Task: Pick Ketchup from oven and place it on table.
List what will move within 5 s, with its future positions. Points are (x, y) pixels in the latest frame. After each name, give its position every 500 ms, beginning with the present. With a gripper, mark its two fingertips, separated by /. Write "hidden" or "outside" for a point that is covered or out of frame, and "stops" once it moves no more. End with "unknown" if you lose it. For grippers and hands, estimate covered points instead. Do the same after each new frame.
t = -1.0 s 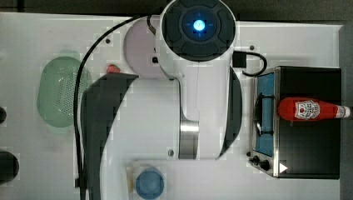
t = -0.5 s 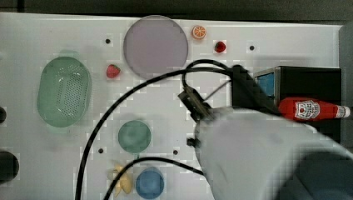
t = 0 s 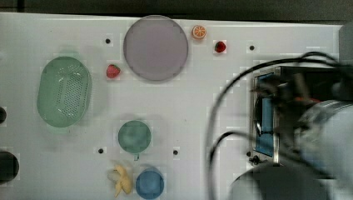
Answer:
red ketchup bottle: (311, 109) (311, 109) hidden hidden hidden hidden hidden hidden hidden (191, 79) (201, 92)
gripper: (282, 132)/(265, 92) (323, 132)/(317, 98) (320, 123)/(318, 91) (312, 116)/(311, 87) (301, 123)/(300, 97) (303, 120)/(302, 100) (320, 113)/(316, 90) (259, 94)/(246, 70) (178, 98)/(161, 82) (188, 117)/(174, 103) (200, 123)/(190, 109)

